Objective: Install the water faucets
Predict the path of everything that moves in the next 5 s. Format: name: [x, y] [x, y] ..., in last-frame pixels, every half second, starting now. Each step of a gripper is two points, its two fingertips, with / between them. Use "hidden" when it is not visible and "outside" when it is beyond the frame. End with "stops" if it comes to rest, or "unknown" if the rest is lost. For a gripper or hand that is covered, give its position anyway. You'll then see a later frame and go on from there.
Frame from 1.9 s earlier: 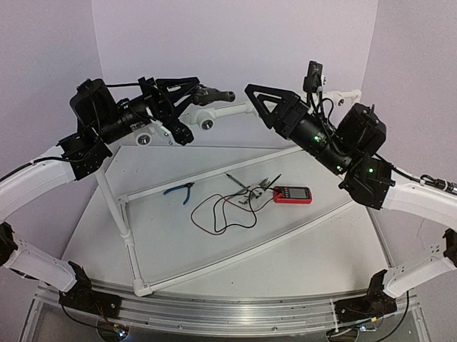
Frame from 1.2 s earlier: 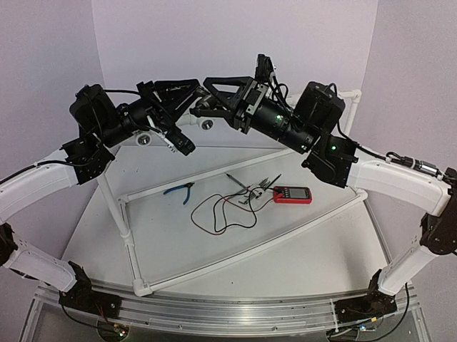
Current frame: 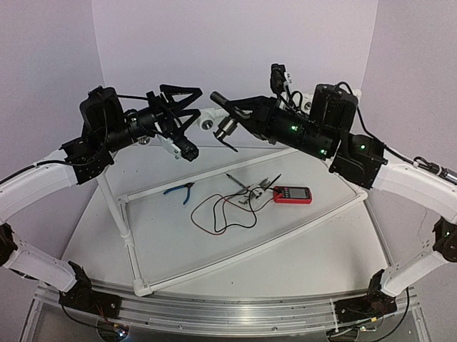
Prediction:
dark metal faucet: [227, 120] [223, 146] [221, 147] [220, 148] [217, 149] [218, 148] [218, 147] [213, 145] [207, 144] [205, 141] [205, 136]
robot's left gripper: [200, 93]/[199, 112] [185, 42]/[194, 65] [184, 82]/[195, 97] [182, 89]/[193, 101] [180, 97]/[191, 108] [182, 97]/[193, 108] [184, 98]/[194, 108] [183, 100]/[193, 108] [181, 100]/[191, 107] [183, 99]/[192, 107] [197, 111]/[203, 121]
robot's right gripper: [226, 105]/[230, 108] [217, 133]/[224, 131] [213, 131]/[220, 128] [216, 133]/[223, 130] [209, 140]/[216, 137] [213, 136]/[220, 133] [212, 134]/[219, 131] [209, 131]/[216, 129] [206, 131]/[213, 128] [209, 129]/[215, 132] [209, 124]/[212, 129]

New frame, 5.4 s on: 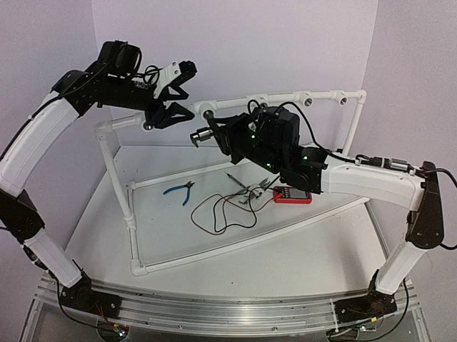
dark metal faucet: [206, 132] [208, 130] [210, 129] [211, 128] [212, 127] [213, 126] stops
robot's left gripper: [188, 98]/[193, 117] [183, 119]/[179, 148] [193, 117]/[193, 138] [201, 121]/[199, 140] [204, 123]/[203, 130] [203, 121]/[203, 127] stops
robot's right gripper: [213, 121]/[214, 128] [215, 120]/[216, 126] [216, 119]/[217, 126] [217, 119]/[218, 125] [217, 118]/[218, 124] [218, 116]/[218, 123] [233, 107]/[232, 118] [227, 104]/[235, 119] [202, 132]/[227, 107] [203, 145]/[215, 118] [212, 131]/[222, 113]

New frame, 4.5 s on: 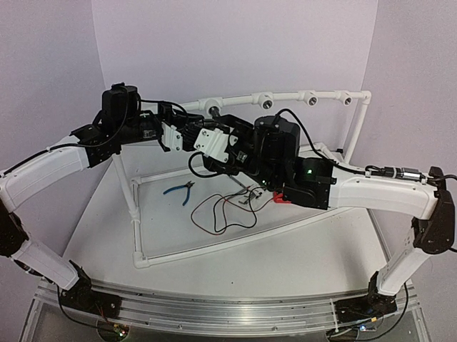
dark metal faucet: [213, 123] [213, 123] [211, 121] [210, 121] [208, 120] [207, 119] [206, 119] [206, 118] [209, 117] [214, 114] [217, 113]
robot's left gripper: [203, 119]/[202, 125] [203, 119]/[202, 125] [200, 117]/[200, 122] [200, 108]/[200, 121] [194, 89]/[197, 118] [192, 89]/[195, 120] [188, 85]/[191, 119] [192, 94]/[192, 129] [197, 104]/[194, 134] [197, 97]/[196, 130] [200, 99]/[200, 132]
robot's right gripper: [202, 146]/[215, 118] [212, 132]/[222, 113] [212, 126]/[217, 116] [211, 126]/[218, 116] [212, 126]/[221, 119] [212, 126]/[221, 122] [212, 126]/[220, 122] [212, 126]/[220, 122] [212, 124]/[219, 122] stops

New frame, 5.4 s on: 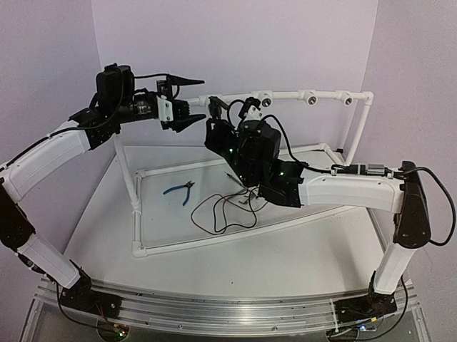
robot's left gripper: [203, 83]/[205, 116] [205, 81]/[209, 101] [209, 96]/[213, 108] [218, 104]/[220, 109] stops
robot's right gripper: [212, 120]/[217, 124] [212, 120]/[218, 123] [212, 120]/[218, 123] [212, 120]/[218, 123] [211, 120]/[218, 123] [208, 118]/[225, 123] [224, 98]/[255, 103] [224, 113]/[255, 109] [217, 102]/[242, 97] [211, 95]/[229, 92] [215, 99]/[227, 99]

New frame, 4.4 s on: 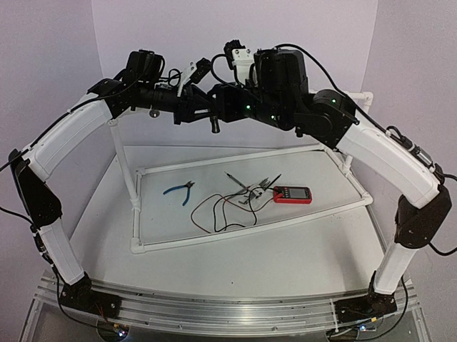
robot's left gripper: [216, 106]/[218, 111] [216, 106]/[218, 111] [216, 106]/[218, 111] [216, 106]/[218, 111] [213, 99]/[216, 114] [196, 99]/[198, 127] [193, 112]/[199, 132] [199, 131]/[204, 139] [214, 125]/[217, 130] stops
robot's right gripper: [211, 95]/[230, 91] [216, 99]/[229, 99] [214, 108]/[222, 108] [218, 108]/[220, 108] [217, 105]/[220, 106] [221, 106]/[224, 107] [230, 111]/[231, 113] [234, 114]/[234, 117] [234, 115]/[234, 118] [234, 115]/[233, 118] [234, 116]/[234, 127]

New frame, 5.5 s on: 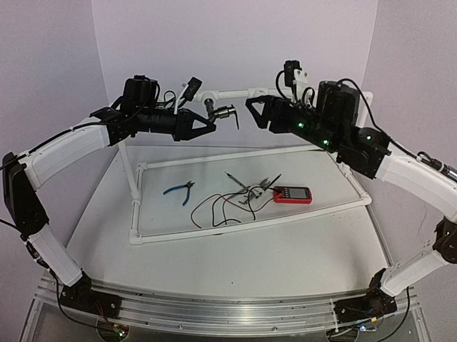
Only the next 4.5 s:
dark metal faucet: [221, 113] [221, 113] [219, 113] [218, 112] [217, 111] [216, 111] [216, 111] [216, 111] [213, 111] [209, 110]
robot's left gripper: [213, 126]/[214, 128] [212, 126]/[214, 128] [212, 126]/[214, 127] [209, 123]/[211, 125] [208, 122]/[210, 123] [206, 122]/[208, 124] [205, 122]/[207, 124] [205, 122]/[207, 124] [196, 107]/[205, 115] [190, 107]/[205, 104]
robot's right gripper: [247, 103]/[267, 104] [220, 129]/[228, 100] [220, 127]/[221, 106] [216, 114]/[217, 108] [216, 118]/[218, 108] [236, 106]/[259, 96] [214, 110]/[227, 119] [211, 109]/[214, 114] [211, 107]/[211, 113] [209, 105]/[207, 111]

